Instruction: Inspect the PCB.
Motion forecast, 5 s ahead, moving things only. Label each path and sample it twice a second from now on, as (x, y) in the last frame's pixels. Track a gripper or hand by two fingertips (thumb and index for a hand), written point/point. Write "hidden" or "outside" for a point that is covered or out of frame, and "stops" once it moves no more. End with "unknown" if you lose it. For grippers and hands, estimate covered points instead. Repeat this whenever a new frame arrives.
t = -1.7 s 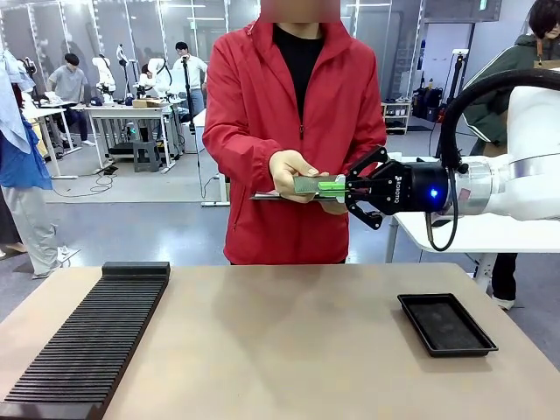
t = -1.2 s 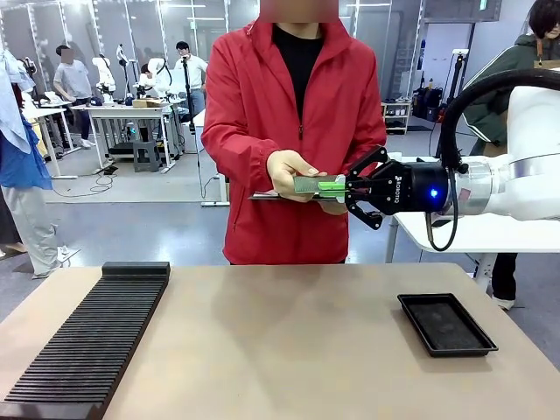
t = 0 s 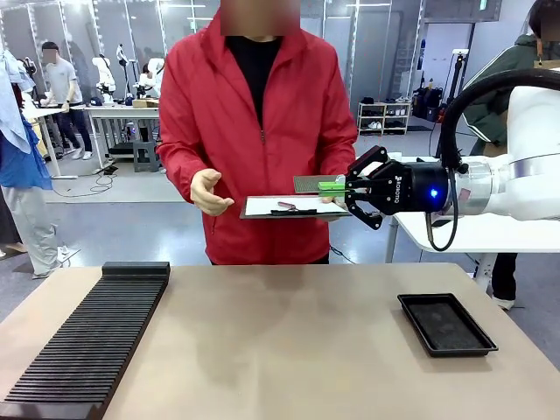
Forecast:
green circuit board: (318, 185) (318, 185) (318, 185) (332, 195) (379, 220) (416, 247) (437, 273) (437, 274) (439, 286) (439, 300) (439, 310)
clipboard with white paper: (293, 207) (290, 208) (286, 209) (280, 205) (278, 197) (276, 191) (273, 185) (285, 184) (286, 186) (276, 185) (274, 185)
pink pen: (288, 206) (284, 207) (279, 208) (273, 204) (271, 194) (269, 174) (266, 147) (285, 160) (273, 158) (267, 158) (260, 163)
hand on the left: (220, 175)/(233, 201) (219, 176)/(232, 200) (223, 179)/(236, 198) (252, 183)/(256, 196) (268, 184)/(271, 192) (271, 169)/(275, 176) (271, 144)/(271, 152) (288, 159)/(293, 167) (276, 157)/(279, 163) (269, 158)/(273, 164) (263, 163)/(267, 169)
hand on the right: (325, 199)/(318, 216) (320, 199)/(314, 216) (315, 197)/(310, 216) (312, 195)/(306, 213) (311, 190)/(301, 204) (311, 184)/(297, 196) (312, 179)/(292, 191) (318, 179)/(300, 189) (317, 181)/(301, 191) (309, 179)/(292, 189) (306, 179)/(287, 189)
robot's right gripper: (318, 190)/(319, 188) (318, 190)/(319, 188) (318, 190)/(319, 188) (323, 196)/(323, 194) (389, 230)/(389, 229) (425, 263)/(424, 262) (444, 286)/(443, 286) (444, 286)/(444, 285) (445, 297)/(444, 296) (444, 310)/(444, 309) (445, 322)/(443, 320)

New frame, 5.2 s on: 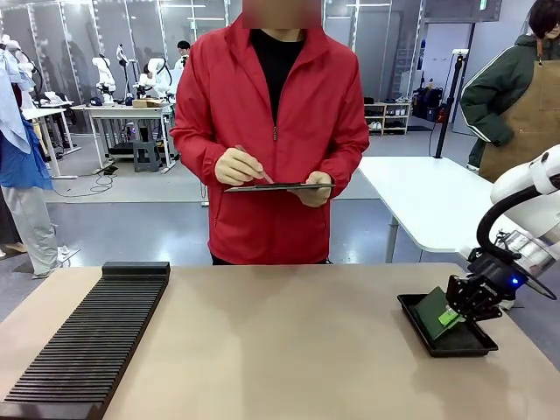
green circuit board: (438, 313) (444, 318) (446, 323) stops
clipboard with white paper: (280, 187) (258, 185) (272, 189) (274, 192) (278, 190) (281, 189) (284, 188) (284, 186) (284, 183) (284, 181) (288, 186)
pink pen: (255, 165) (276, 157) (257, 165) (263, 162) (266, 168) (269, 174) (272, 179) (274, 178) (275, 176) (277, 175) (281, 181)
hand on the left: (258, 165)/(262, 171) (277, 157)/(282, 163) (258, 164)/(263, 170) (264, 156)/(267, 167) (270, 164)/(274, 173) (275, 171)/(282, 179) (279, 177)/(287, 183) (281, 175)/(284, 180) (282, 173)/(280, 177) (283, 171)/(277, 174) (279, 171)/(269, 182)
hand on the right: (308, 181)/(290, 191) (295, 178)/(277, 189) (304, 183)/(292, 194) (307, 186)/(297, 197) (308, 184)/(297, 195) (309, 182)/(296, 194) (310, 181)/(295, 192) (314, 178)/(297, 190) (317, 176)/(298, 189) (321, 173)/(300, 187) (323, 181)/(307, 190)
robot's right gripper: (448, 327)/(438, 320) (463, 333)/(434, 314) (467, 328)/(432, 311) (472, 322)/(434, 307) (474, 323)/(436, 308) (474, 322)/(436, 307) (474, 323)/(436, 308) (481, 323)/(442, 306) (481, 323)/(442, 306) (489, 322)/(448, 302) (470, 319)/(437, 290)

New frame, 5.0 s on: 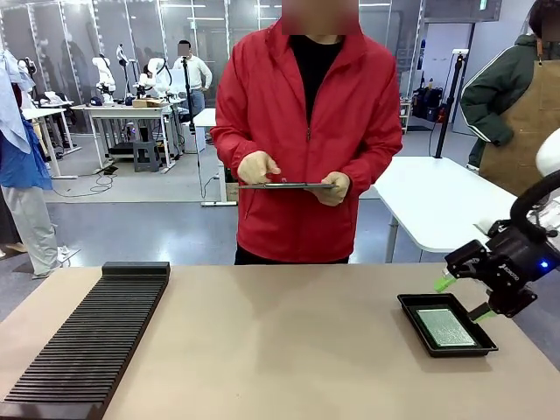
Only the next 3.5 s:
clipboard with white paper: (288, 186) (271, 188) (250, 190) (252, 189) (254, 188) (254, 187) (256, 187) (260, 189)
pink pen: (281, 181) (268, 186) (248, 188) (249, 187) (250, 186) (250, 184) (253, 184) (257, 186)
hand on the left: (279, 171)/(269, 182) (244, 178)/(251, 198) (227, 178)/(229, 198) (226, 178)/(231, 198) (226, 178)/(232, 199) (229, 178)/(236, 196) (232, 179)/(239, 196) (235, 180)/(241, 198)
hand on the right: (323, 181)/(307, 190) (308, 186)/(299, 201) (290, 188)/(282, 205) (290, 185)/(282, 201) (291, 181)/(282, 198) (290, 179)/(281, 194) (292, 179)/(283, 194) (296, 181)/(286, 196)
robot's right gripper: (470, 319)/(437, 290) (442, 324)/(429, 280) (463, 313)/(469, 259) (475, 327)/(486, 275) (474, 332)/(485, 281) stops

